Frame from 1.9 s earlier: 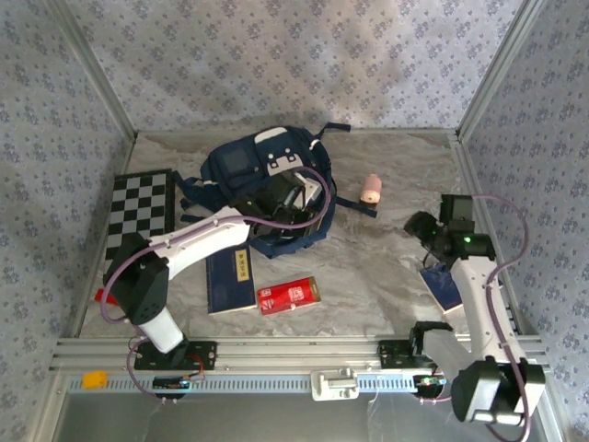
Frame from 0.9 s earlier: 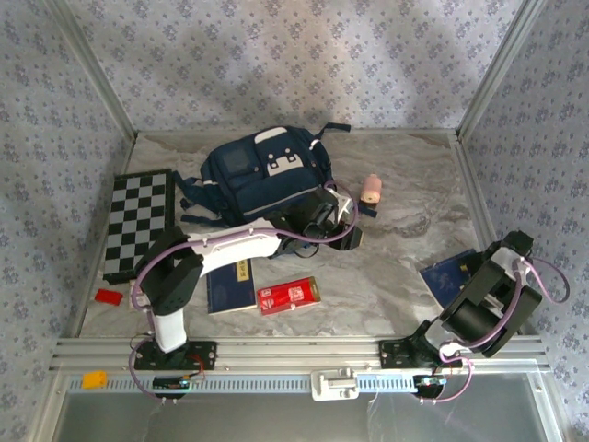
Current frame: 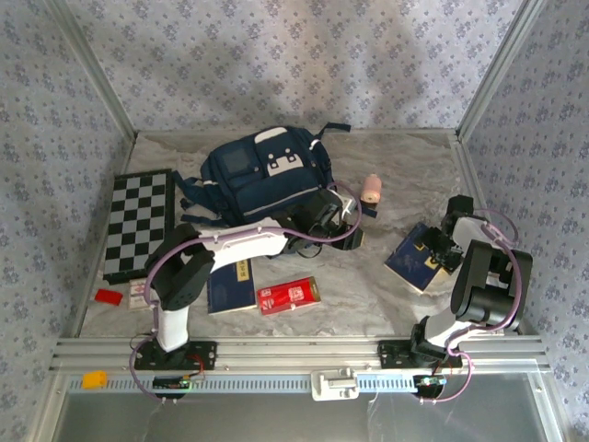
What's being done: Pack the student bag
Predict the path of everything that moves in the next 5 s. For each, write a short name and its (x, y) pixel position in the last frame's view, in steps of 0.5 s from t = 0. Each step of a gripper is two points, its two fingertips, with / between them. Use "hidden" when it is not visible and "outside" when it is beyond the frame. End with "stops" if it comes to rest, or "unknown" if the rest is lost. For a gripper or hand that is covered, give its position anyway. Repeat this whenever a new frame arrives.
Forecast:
blue book with short yellow label: (418, 258) (404, 251) (386, 244) (386, 245) (391, 250) (391, 251) (390, 251) (387, 250) (388, 249) (387, 245) (373, 229)
robot's left gripper: (347, 234)/(360, 237) (356, 244)/(368, 246) (355, 234)/(367, 237) (355, 236)/(367, 238) (361, 263)/(371, 265) (361, 242)/(371, 242) (362, 245)/(372, 245) (361, 245)/(371, 245) (360, 245)/(370, 245) (357, 240)/(369, 240) (315, 214)/(329, 208)
robot's right gripper: (421, 249)/(440, 266) (407, 249)/(426, 263) (388, 248)/(407, 262) (393, 250)/(409, 266) (399, 244)/(415, 261) (398, 251)/(414, 268) (392, 250)/(404, 263) (394, 248)/(403, 258) (397, 252)/(400, 255) (402, 246)/(402, 246) (380, 229)/(380, 229)

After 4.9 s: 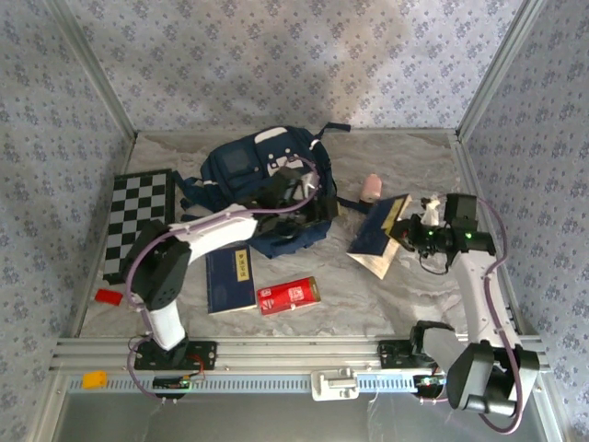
blue book with short yellow label: (380, 234) (343, 209) (330, 200) (327, 195) (319, 184) (319, 187) (327, 181) (322, 181) (326, 186) (366, 193) (377, 200)
robot's left gripper: (325, 217)/(339, 212) (307, 206)/(319, 198) (307, 203)/(314, 193) (304, 209)/(313, 198) (303, 194)/(307, 188) (303, 194)/(304, 193) (311, 188)/(312, 187) (305, 193)/(306, 192) (300, 199)/(307, 196) (310, 219)/(324, 226) (310, 217)/(316, 221)
robot's right gripper: (388, 232)/(388, 232) (349, 209)/(350, 209) (339, 195)/(339, 195) (336, 192)/(337, 192) (338, 197)/(339, 197) (339, 198)/(344, 204) (326, 191)/(335, 207) (328, 187)/(333, 197) (338, 201)/(339, 202) (379, 209)/(379, 210) (383, 214)/(383, 215)

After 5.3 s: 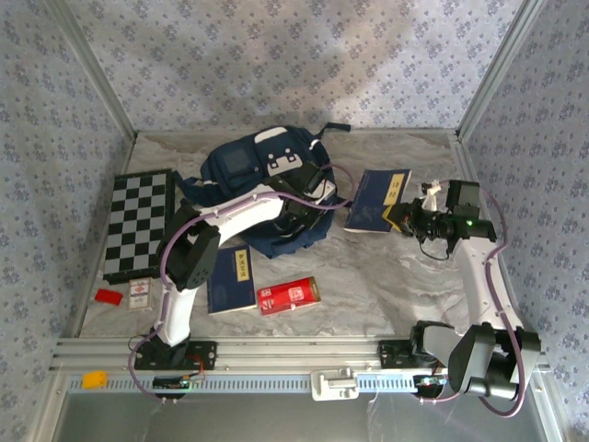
blue book with short yellow label: (377, 201) (355, 213) (298, 206) (278, 192) (277, 193) (276, 193) hidden hidden hidden hidden hidden
robot's left gripper: (312, 215)/(313, 215) (304, 187)/(304, 187) (295, 169)/(295, 169) (286, 159)/(286, 159) (288, 160)/(288, 160) (286, 167)/(290, 169) (249, 214)/(268, 216) (197, 273)/(217, 263) (198, 295)/(214, 284) (202, 296)/(213, 288) (201, 297)/(212, 290)
robot's right gripper: (384, 215)/(385, 216) (365, 226)/(366, 226) (309, 217)/(310, 217) (288, 203)/(298, 208) (293, 221)/(295, 221) (301, 217)/(305, 217) (294, 246)/(307, 245) (252, 277)/(268, 275) (239, 279)/(255, 278) (233, 279)/(247, 277) (231, 275)/(241, 274)

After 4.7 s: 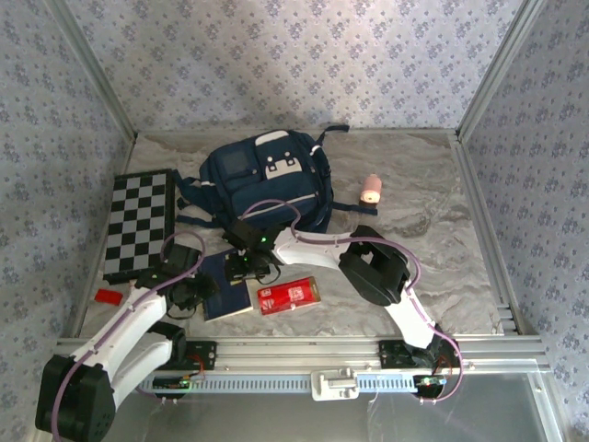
blue book with long yellow label: (224, 285) (224, 284) (223, 274) (222, 263) (228, 249) (246, 231) (264, 213) (276, 200) (281, 196) (288, 190) (304, 197)
robot's left gripper: (201, 297)/(212, 289) (201, 297)/(211, 290) (201, 297)/(211, 290) (194, 277)/(209, 267) (192, 241)/(212, 231) (231, 215)/(245, 206) (252, 210)/(261, 202) (269, 206)/(270, 205) (277, 201)/(278, 200) (276, 195)/(277, 194) (276, 202)/(279, 200)
robot's right gripper: (232, 277)/(245, 276) (229, 274)/(238, 273) (233, 276)/(234, 276) (225, 271)/(225, 271) (244, 237)/(244, 237) (285, 213)/(285, 214) (290, 205)/(290, 205) (296, 202)/(296, 202) (296, 201)/(307, 211) (295, 198)/(299, 206) (300, 208)/(301, 209)

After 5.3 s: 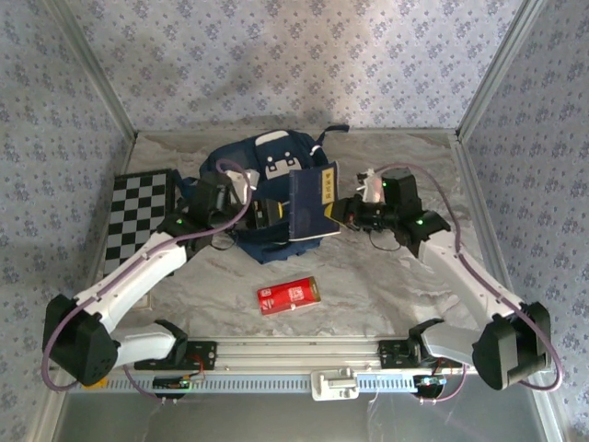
blue book with long yellow label: (314, 202) (363, 227) (377, 230) (349, 227) (320, 223) (288, 209) (274, 198) (275, 199) hidden hidden hidden
robot's left gripper: (270, 210)/(281, 210) (293, 227)/(308, 239) (302, 225)/(314, 236) (305, 224)/(305, 224) (290, 193)/(290, 194) (288, 181)/(288, 181) (283, 171)/(283, 171) (285, 172)/(285, 172) (279, 185)/(289, 188) (211, 201)/(225, 193) (206, 207)/(215, 198)
robot's right gripper: (326, 212)/(327, 213) (371, 236)/(372, 237) (384, 240)/(385, 242) (380, 240)/(381, 241) (348, 238)/(349, 239) (295, 216)/(296, 217) (287, 208)/(299, 214) (290, 227)/(292, 227) (310, 224)/(315, 225) (291, 251)/(301, 251) (271, 256)/(281, 257)

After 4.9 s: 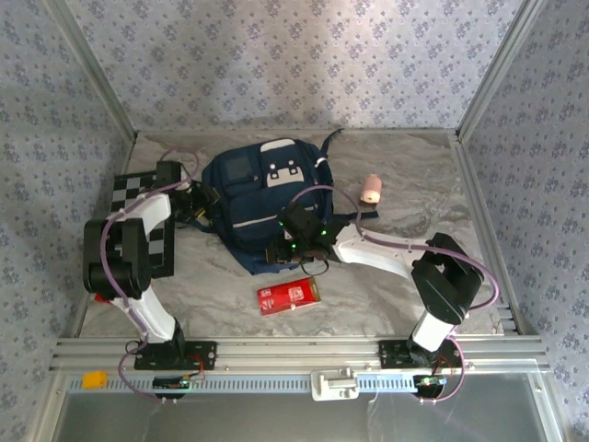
navy blue backpack: (267, 202) (268, 201) (271, 196) (273, 195) stops
robot's left gripper: (204, 210)/(215, 199) (213, 201)/(213, 201) (234, 220)/(235, 220) (244, 222)/(244, 222) (247, 219)/(247, 219) (248, 216)/(249, 216) (247, 217)/(247, 217) (242, 216)/(242, 216) (240, 211)/(241, 211) (248, 212)/(249, 212) (248, 211)/(248, 211)
robot's right gripper: (271, 257)/(282, 257) (280, 248)/(291, 249) (308, 212)/(323, 212) (291, 237)/(312, 233) (264, 255)/(280, 253) (261, 234)/(275, 235) (268, 232)/(271, 232) (273, 238)/(273, 238) (276, 243)/(278, 243) (266, 232)/(279, 232) (273, 227)/(280, 227)

